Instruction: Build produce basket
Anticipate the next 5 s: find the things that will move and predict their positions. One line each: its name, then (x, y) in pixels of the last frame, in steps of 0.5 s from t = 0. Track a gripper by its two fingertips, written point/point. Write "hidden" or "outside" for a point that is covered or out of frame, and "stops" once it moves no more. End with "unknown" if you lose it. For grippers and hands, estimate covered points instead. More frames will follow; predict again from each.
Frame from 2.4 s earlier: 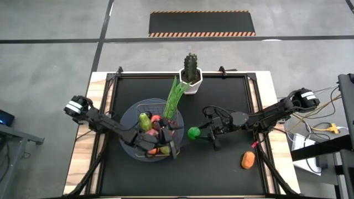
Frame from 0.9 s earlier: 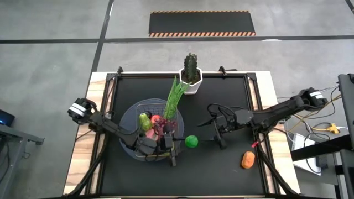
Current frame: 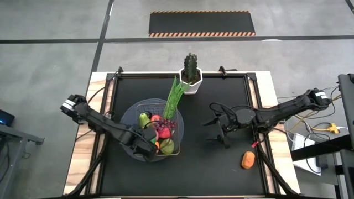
green lime: (152, 140) hidden hidden hidden hidden hidden hidden hidden hidden hidden (145, 142)
oblong orange fruit: (248, 160) (248, 160) (248, 160) (248, 160) (248, 160) (248, 160) (248, 160) (248, 160) (246, 158) (232, 150) (211, 140)
left gripper: (155, 136)/(152, 145) (153, 136)/(150, 145) (151, 136)/(148, 145) (150, 136)/(149, 145) (149, 135)/(149, 145) (148, 134)/(149, 144) (147, 133)/(152, 144) (147, 132)/(153, 144) (152, 126)/(160, 138) (162, 120)/(166, 131) (161, 120)/(165, 132)
right gripper: (202, 125)/(206, 139) (202, 125)/(206, 140) (203, 127)/(208, 141) (213, 137)/(219, 149) (222, 146)/(230, 156) (233, 153)/(242, 162) (239, 156)/(250, 165) (242, 158)/(251, 164) (241, 155)/(249, 163) (234, 144)/(230, 155) (213, 139)/(208, 147)

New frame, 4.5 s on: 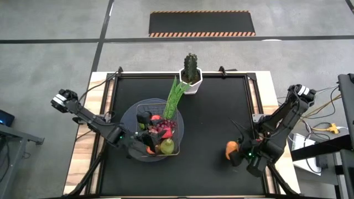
oblong orange fruit: (232, 150) (211, 140) (192, 137) (174, 137) (156, 136) stops
left gripper: (162, 120)/(166, 131) (161, 120)/(165, 132) (160, 120)/(165, 132) (160, 120)/(164, 131) (160, 119)/(164, 130) (147, 125)/(150, 136) (137, 124)/(139, 133) (131, 114)/(132, 117) (130, 110)/(131, 112) stops
right gripper: (234, 144)/(230, 155) (213, 139)/(208, 147) (196, 135)/(193, 144) (180, 132)/(179, 143) (164, 128)/(164, 142) (187, 123)/(188, 139) (206, 115)/(206, 132) (217, 104)/(218, 119) (225, 96)/(224, 111) (231, 90)/(228, 105) (231, 90)/(228, 105)

